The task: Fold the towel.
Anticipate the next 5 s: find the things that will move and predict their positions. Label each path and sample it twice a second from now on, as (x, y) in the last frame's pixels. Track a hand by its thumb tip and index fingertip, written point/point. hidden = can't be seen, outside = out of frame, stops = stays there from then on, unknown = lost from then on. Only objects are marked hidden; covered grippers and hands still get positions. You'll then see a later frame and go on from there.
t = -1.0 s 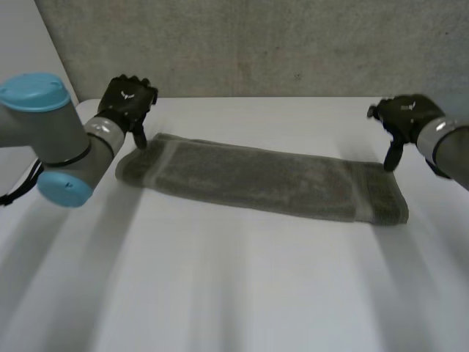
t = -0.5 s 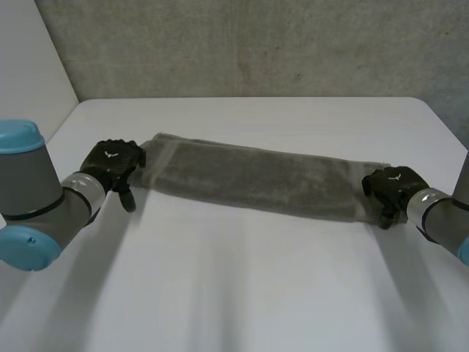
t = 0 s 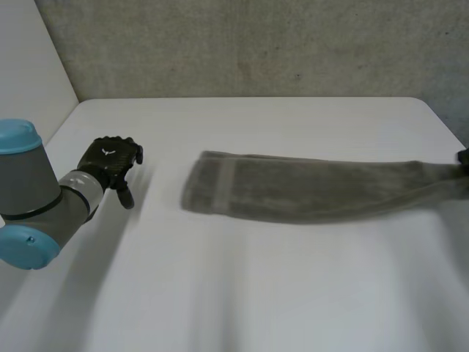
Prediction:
gray towel: (317, 187) (299, 190) (284, 193) (284, 193) (282, 193) (280, 192) (291, 196) (306, 202) (291, 204) (285, 205) (286, 206)
left black-gloved robot hand: (128, 206)/(139, 162) (125, 209)/(136, 164) (136, 209)/(148, 165) (208, 203)/(225, 159) (220, 193)/(227, 156) (194, 186)/(193, 158) (193, 192)/(199, 165) (190, 194)/(197, 158) (226, 182)/(223, 144) (241, 178)/(241, 136) (244, 180)/(253, 132)
right black-gloved robot hand: (468, 187)/(461, 159) (388, 190)/(369, 149) (329, 199)/(300, 149) (350, 231)/(325, 184) (359, 239)/(337, 200) (358, 233)/(340, 204) (364, 216)/(345, 188) (373, 183)/(352, 152) (335, 201)/(307, 148) (326, 193)/(300, 130) (337, 169)/(318, 104)

